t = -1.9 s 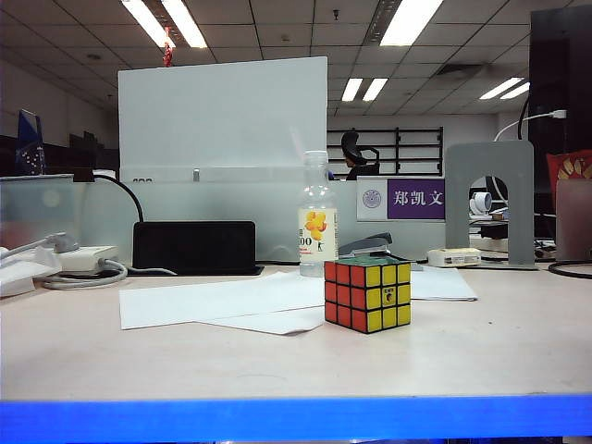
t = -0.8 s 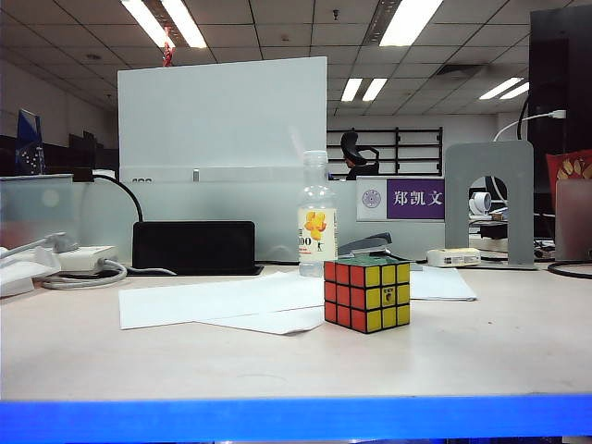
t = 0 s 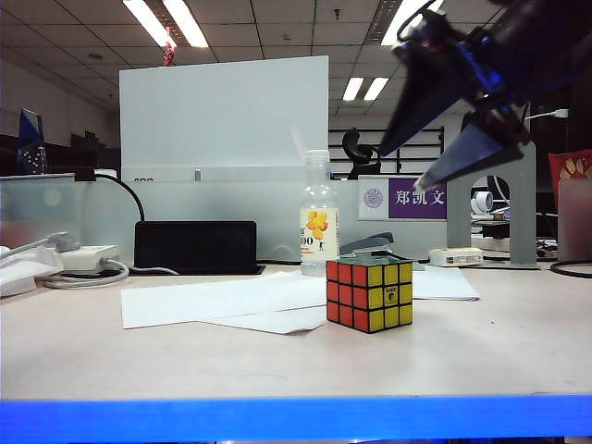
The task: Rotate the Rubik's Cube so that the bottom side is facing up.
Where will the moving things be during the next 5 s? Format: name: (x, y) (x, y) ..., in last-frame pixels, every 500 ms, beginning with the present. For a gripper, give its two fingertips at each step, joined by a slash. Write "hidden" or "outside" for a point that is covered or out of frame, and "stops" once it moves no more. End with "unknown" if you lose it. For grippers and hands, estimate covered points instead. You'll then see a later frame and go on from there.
Rubik's Cube: (367, 294) (367, 294) (366, 294) (364, 295) (346, 291) (262, 87) hidden hidden hidden hidden hidden
robot's left gripper: outside outside outside outside outside/(6, 83) outside outside outside outside outside outside
robot's right gripper: (380, 149)/(419, 183) (361, 215)/(415, 235) (380, 259)/(429, 265) (330, 264)/(389, 280) (328, 294)/(369, 302) (220, 29)/(250, 76) outside outside outside outside outside

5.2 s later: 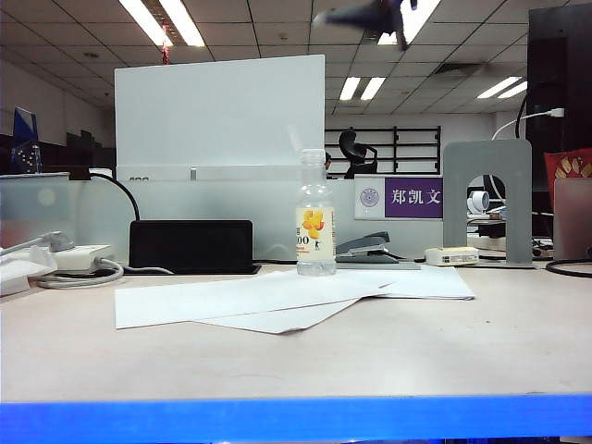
Rubik's Cube: hidden (206, 22) (216, 87) (239, 139) (269, 205) (289, 269) (296, 297) (309, 300) (339, 297) (344, 297) (353, 297)
white paper sheets: (257, 302) (257, 302) (257, 302) (257, 302) (257, 302) (257, 302) (257, 302) (258, 301) (262, 300) (265, 300) (274, 299)
robot's left gripper: outside (222, 48)/(255, 24) (192, 119)/(234, 94) (245, 183)/(295, 157) (257, 233)/(307, 227) (271, 296)/(329, 286) (272, 328)/(331, 321) (284, 338)/(372, 319) (346, 207)/(416, 180) outside outside
robot's right gripper: outside/(319, 8) outside outside outside outside outside outside outside outside outside outside

